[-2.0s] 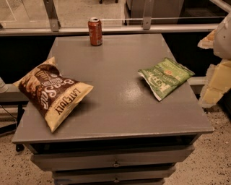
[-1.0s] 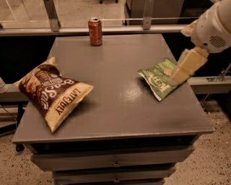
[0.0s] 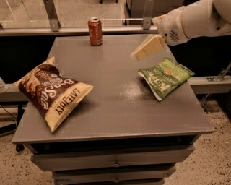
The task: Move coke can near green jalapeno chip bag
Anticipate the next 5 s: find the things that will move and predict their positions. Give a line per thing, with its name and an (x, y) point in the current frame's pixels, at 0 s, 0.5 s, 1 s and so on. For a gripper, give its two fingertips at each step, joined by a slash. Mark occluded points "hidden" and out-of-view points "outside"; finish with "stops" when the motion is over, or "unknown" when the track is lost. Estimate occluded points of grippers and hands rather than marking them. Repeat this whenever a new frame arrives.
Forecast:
red coke can: (95, 32) (95, 32) (95, 32) (95, 32) (95, 32) (95, 32) (95, 32) (96, 32) (99, 33) (110, 37) (124, 43)
robot gripper: (133, 57)/(153, 20) (128, 55)/(149, 19) (112, 47)/(136, 16) (100, 41)/(125, 14) (94, 40)/(117, 17) (89, 39)/(110, 20) (86, 35)/(102, 21) (88, 32)/(97, 23) (92, 31)/(98, 24) (104, 35)/(109, 28) (118, 41)/(124, 33)

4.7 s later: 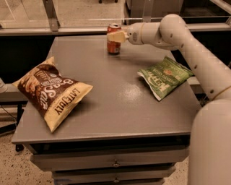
red coke can: (114, 39) (130, 45) (142, 48) (154, 51) (158, 52) stops
robot gripper: (108, 37)/(113, 30) (124, 43)/(129, 35) (136, 47)/(141, 39) (147, 50)/(152, 41) (151, 51)/(156, 43) (151, 52)/(156, 43) (149, 55)/(160, 42) (149, 59)/(168, 42) (159, 66)/(184, 44) (175, 74)/(202, 48) (177, 80)/(200, 51)

